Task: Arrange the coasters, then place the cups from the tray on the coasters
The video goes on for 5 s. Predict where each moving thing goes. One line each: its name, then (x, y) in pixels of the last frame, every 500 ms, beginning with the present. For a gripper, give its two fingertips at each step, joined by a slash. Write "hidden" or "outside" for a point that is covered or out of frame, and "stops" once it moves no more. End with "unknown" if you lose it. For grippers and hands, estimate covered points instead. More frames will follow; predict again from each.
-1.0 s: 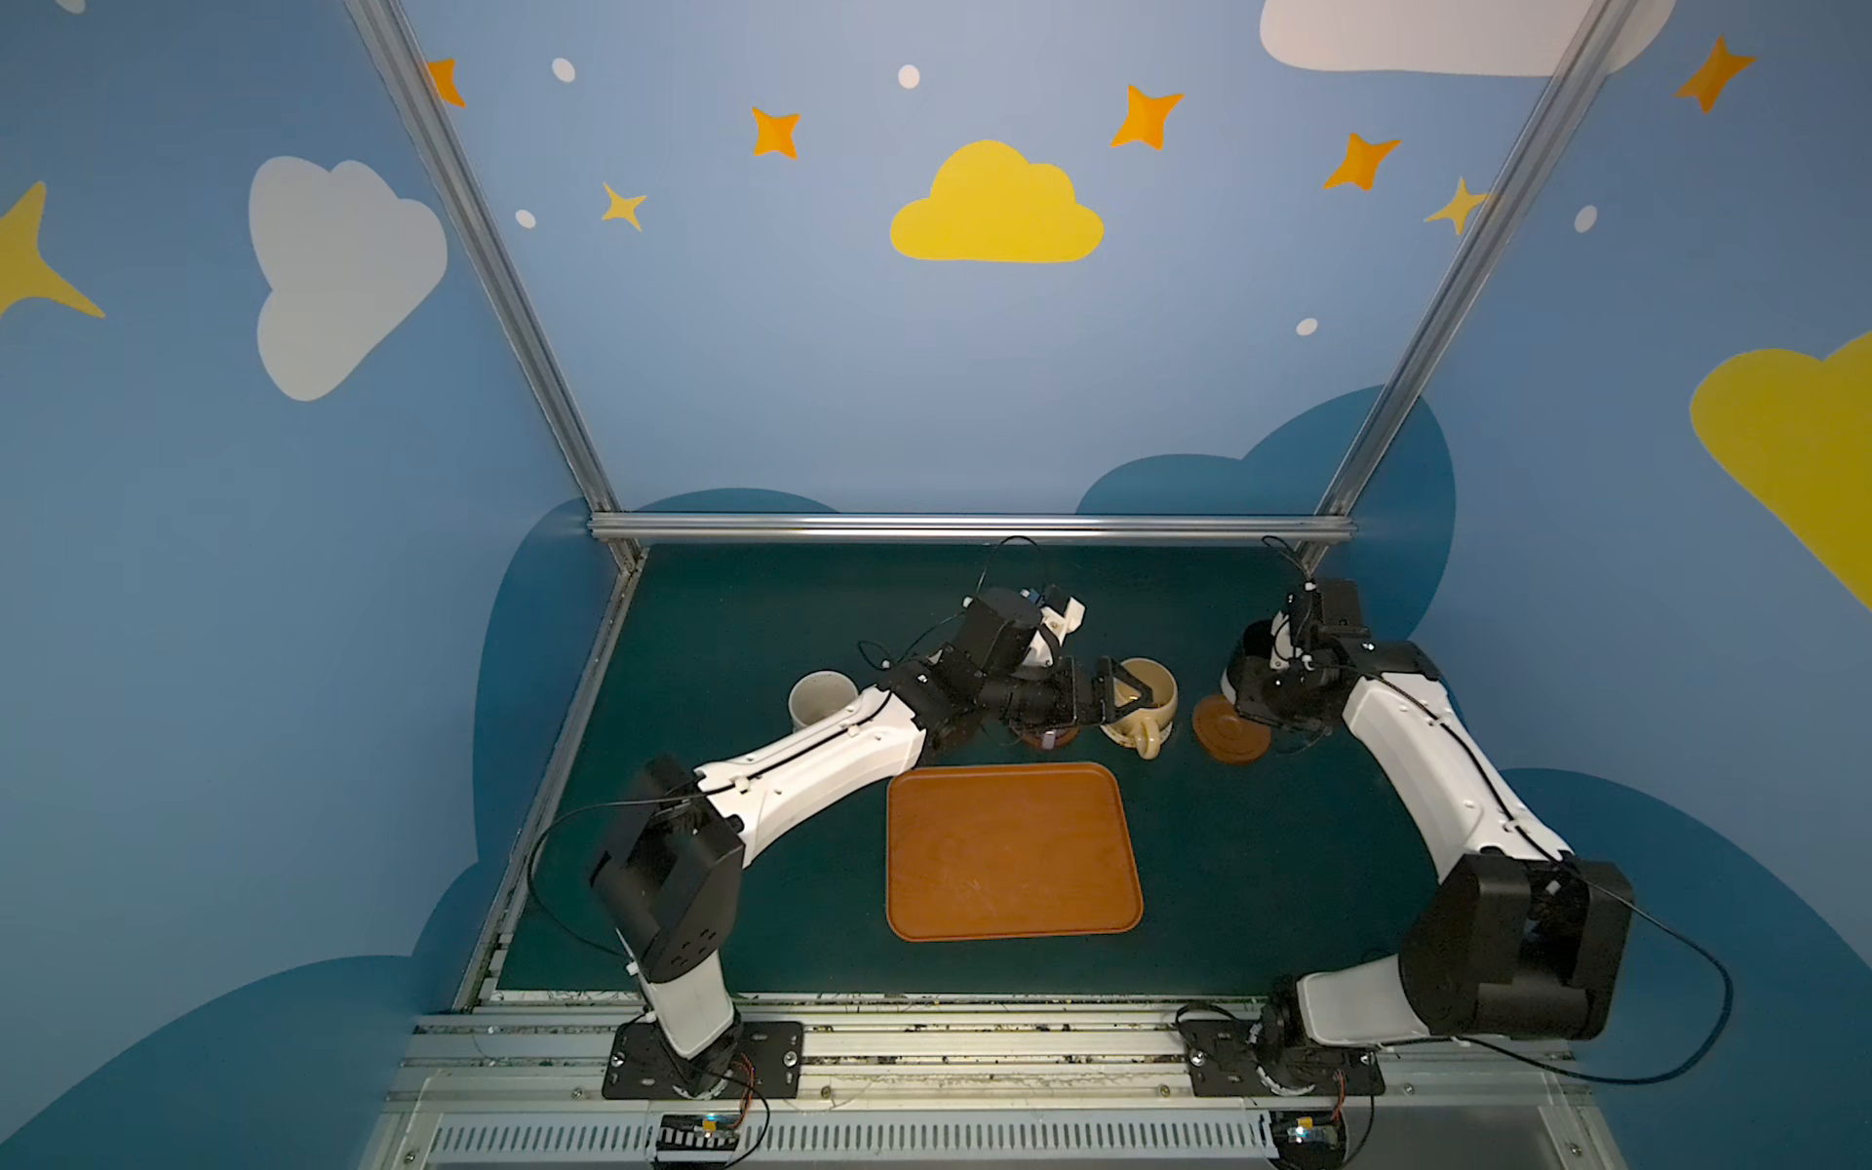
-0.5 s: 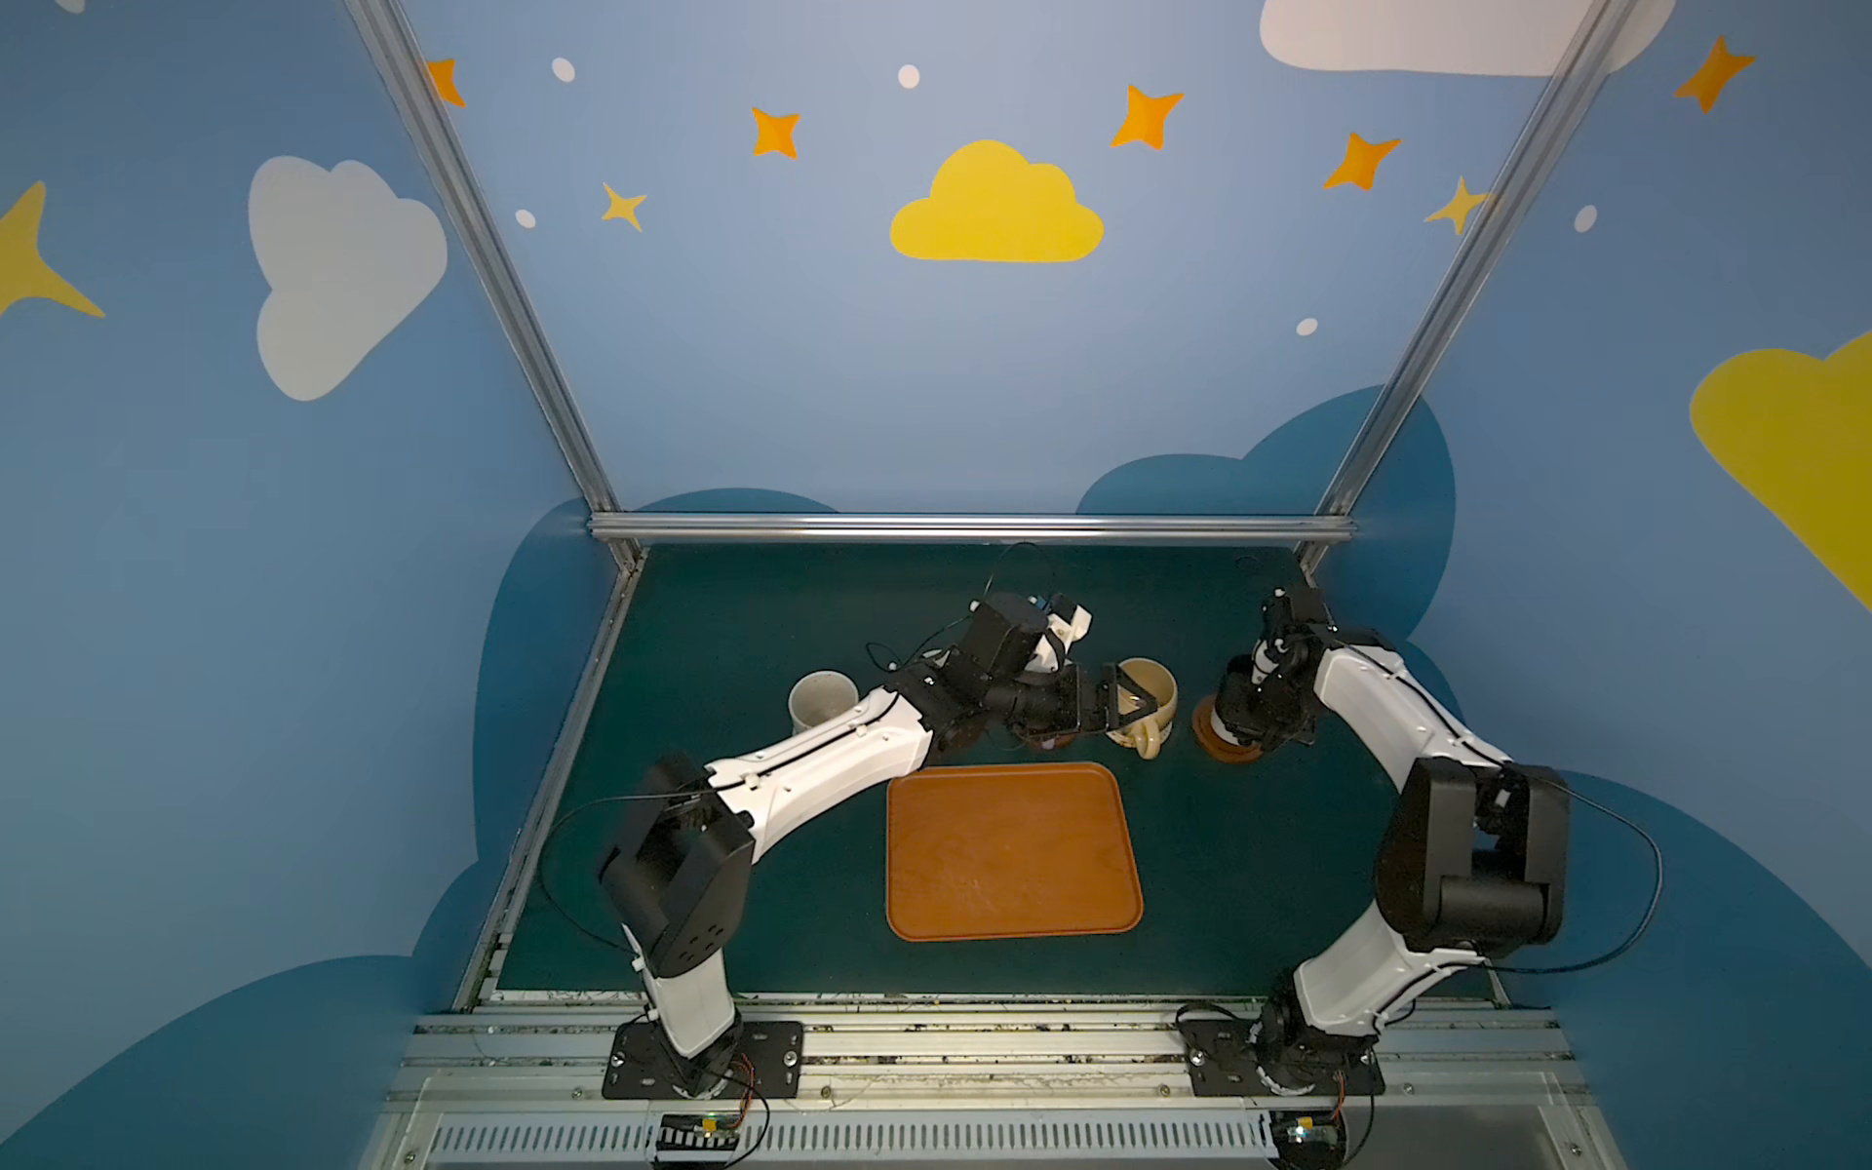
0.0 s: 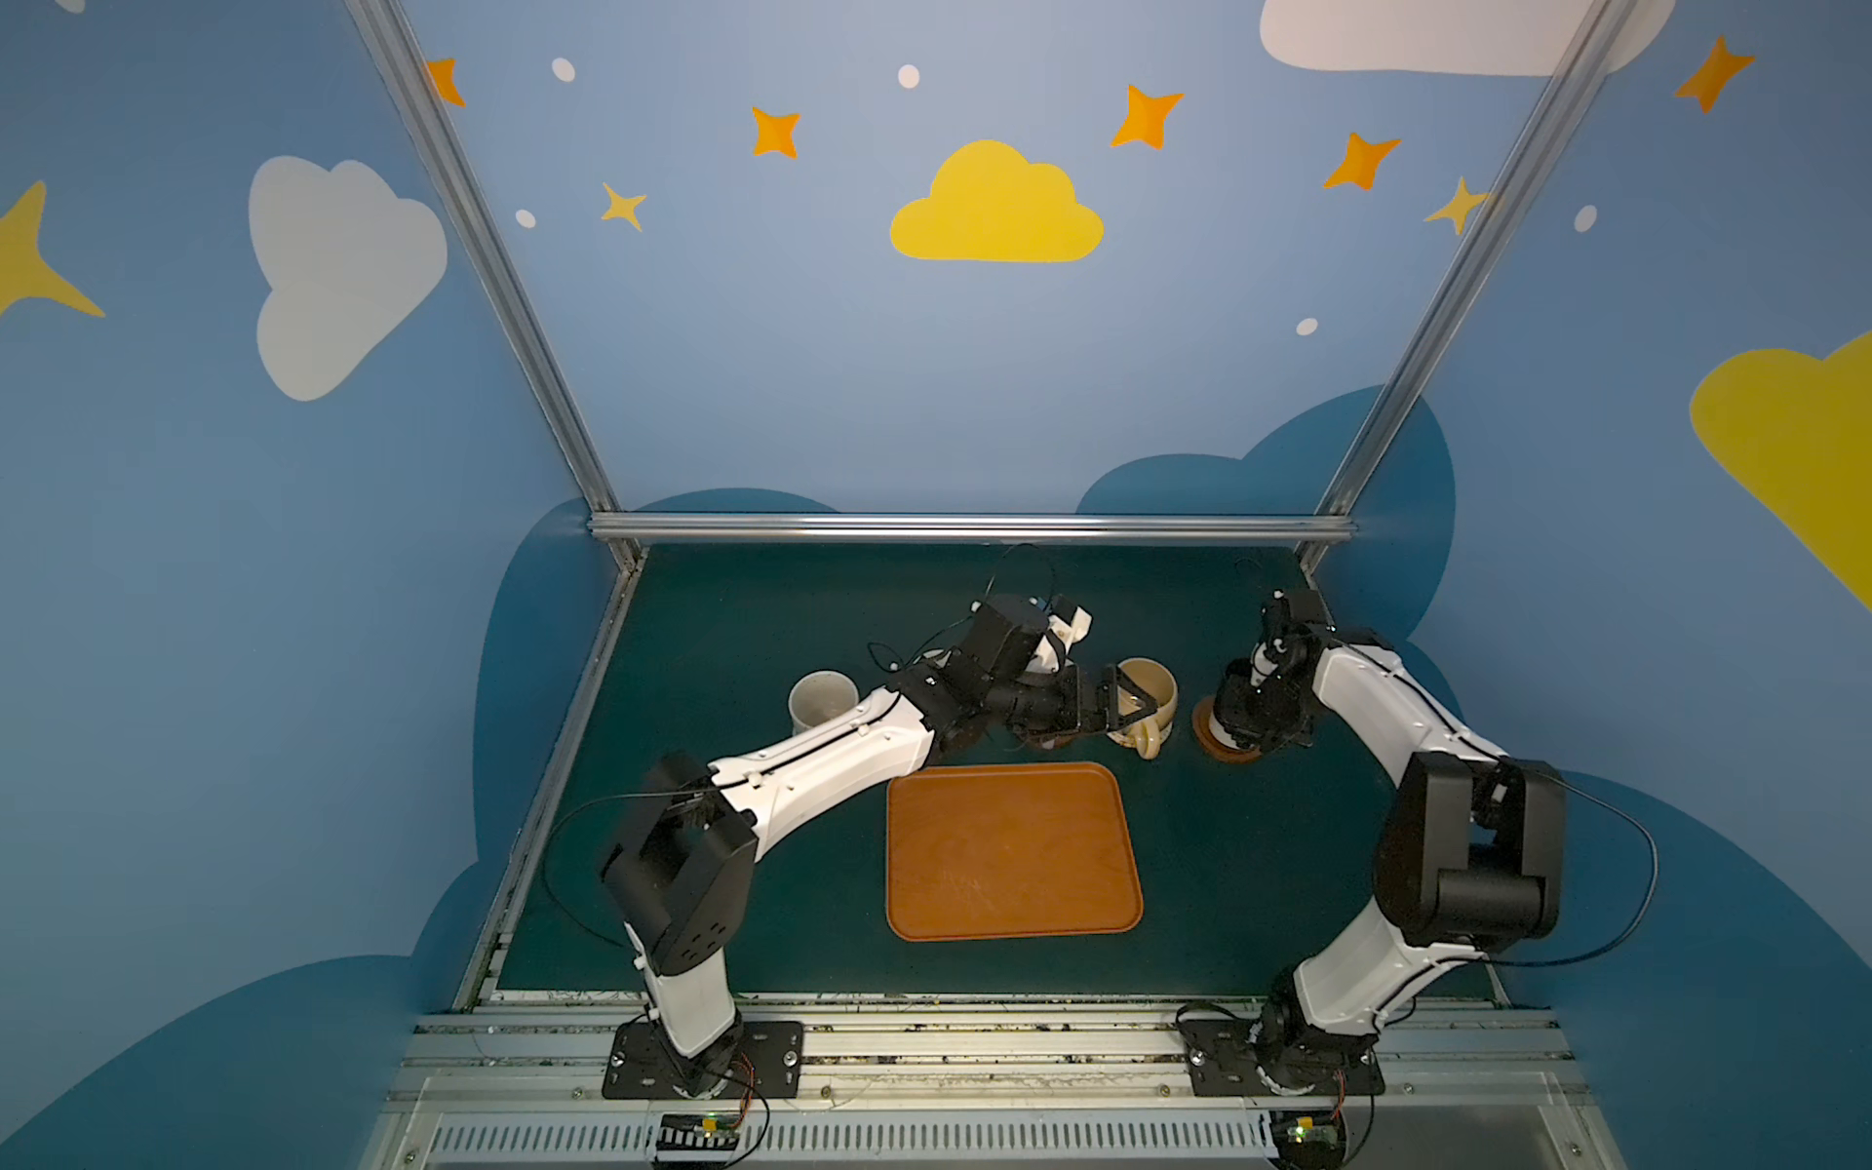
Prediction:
robot's left gripper: (1096, 715)/(1152, 705) (1097, 714)/(1153, 705) (1099, 712)/(1155, 703) (1097, 712)/(1152, 703) (1093, 716)/(1148, 706) (1089, 712)/(1143, 702) (952, 655)/(1017, 660) (760, 704)/(835, 716) (706, 701)/(779, 701) (711, 684)/(782, 680) (714, 701)/(783, 699)
robot's right gripper: (1237, 733)/(1246, 736) (1233, 733)/(1242, 736) (1232, 736)/(1241, 738) (1231, 738)/(1240, 740) (1227, 739)/(1246, 744) (1235, 736)/(1258, 742) (1238, 694)/(1291, 711) (1223, 727)/(1284, 745) (1215, 729)/(1276, 742) (1205, 715)/(1265, 724) (1203, 713)/(1265, 722)

